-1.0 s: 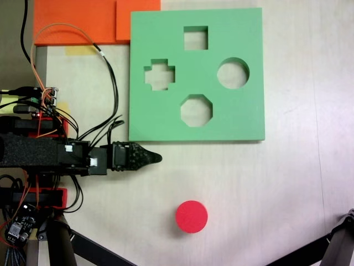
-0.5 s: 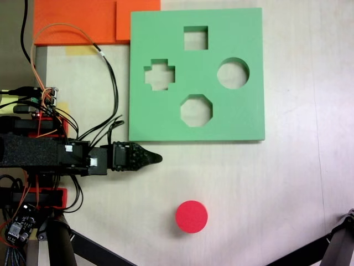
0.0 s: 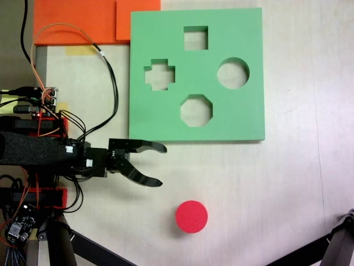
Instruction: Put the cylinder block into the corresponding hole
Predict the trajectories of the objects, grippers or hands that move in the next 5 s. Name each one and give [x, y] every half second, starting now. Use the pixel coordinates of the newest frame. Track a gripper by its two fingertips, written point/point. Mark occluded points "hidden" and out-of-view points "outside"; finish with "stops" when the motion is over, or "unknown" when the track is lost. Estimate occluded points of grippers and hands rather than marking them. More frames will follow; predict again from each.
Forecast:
red cylinder block: [191, 217] [191, 217] [191, 217] [191, 217] [197, 216] [194, 141] [204, 79] [225, 70] [235, 66] [235, 66] [231, 67]
gripper: [165, 181]/[166, 158] [175, 205]/[180, 170] [173, 235]/[186, 202] [194, 246]/[207, 212] [200, 239]/[211, 211] [216, 147]/[210, 117] [226, 93]/[211, 69] [252, 81]/[237, 57] [260, 80]/[246, 57] [252, 80]/[237, 57] [251, 82]/[236, 59]

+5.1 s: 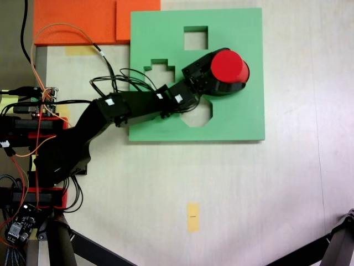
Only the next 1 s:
gripper: [251, 84]/[235, 60] [237, 92]/[219, 64] [191, 134]/[182, 127]

